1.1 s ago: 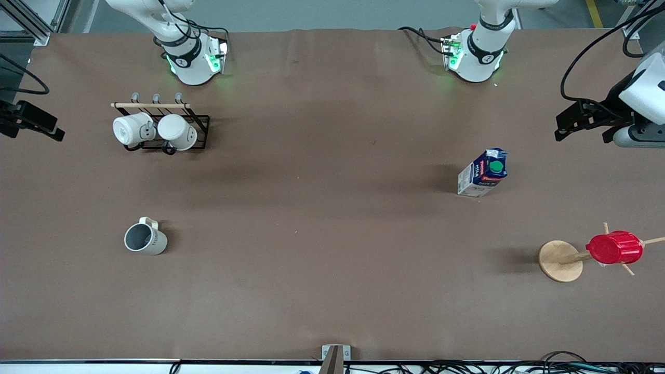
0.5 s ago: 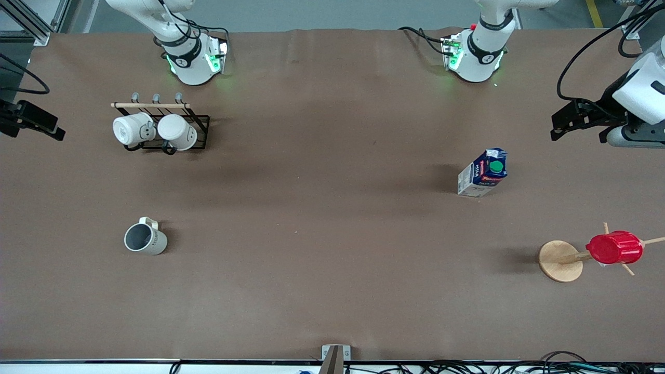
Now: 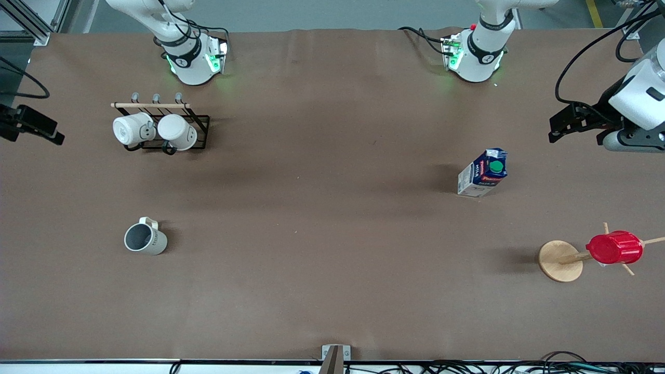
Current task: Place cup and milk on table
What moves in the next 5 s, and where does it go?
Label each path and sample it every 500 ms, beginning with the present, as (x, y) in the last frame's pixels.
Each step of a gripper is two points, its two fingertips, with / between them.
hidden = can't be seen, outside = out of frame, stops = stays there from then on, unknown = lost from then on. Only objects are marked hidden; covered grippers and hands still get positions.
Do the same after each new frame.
grey mug: (146, 237) (146, 237) (146, 237) (146, 237) (146, 236) (154, 233) (210, 221) (293, 204) (317, 200) stops
blue and white milk carton: (482, 172) (482, 172) (482, 172) (482, 172) (482, 172) (482, 172) (483, 176) (485, 192) (457, 204) (419, 213) (379, 201)
robot's left gripper: (551, 140)/(595, 141) (523, 149)/(563, 152) (500, 158)/(535, 162) (498, 164)/(530, 166) (486, 166)/(516, 168) (475, 167)/(504, 170) (481, 169)/(499, 171) (492, 183)/(504, 184) (484, 205)/(497, 206) (421, 205)/(433, 204) (377, 192)/(389, 191)
robot's right gripper: (19, 139)/(61, 142) (49, 198)/(87, 200) (94, 232)/(126, 232) (112, 237)/(142, 236) (127, 239)/(141, 238) (131, 236)/(132, 236) (202, 221)/(203, 221) (294, 199)/(296, 199) (308, 198)/(309, 198) (308, 198)/(312, 200) (292, 197)/(315, 205)

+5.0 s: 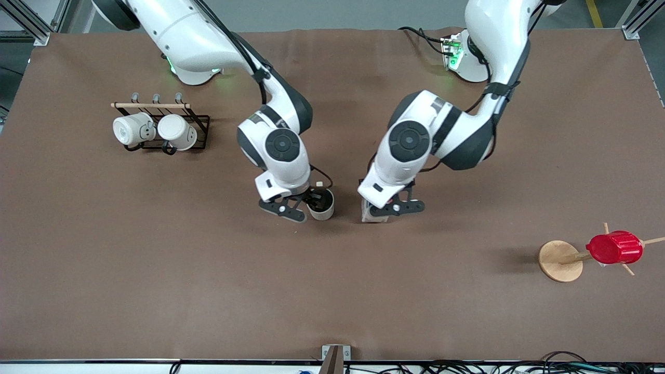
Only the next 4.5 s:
blue and white milk carton: (376, 201) (364, 193) stops
robot's left gripper: (375, 191)/(387, 190) (363, 184)/(375, 184) (360, 186)/(371, 185) (357, 189)/(374, 188) (353, 192)/(385, 190) (420, 182)/(458, 179) (486, 161)/(528, 159) (524, 152)/(566, 152) (535, 142)/(576, 143) (544, 143)/(586, 144)
robot's right gripper: (288, 197)/(313, 206) (181, 202)/(215, 214) (65, 187)/(104, 199) (14, 143)/(57, 150) stops

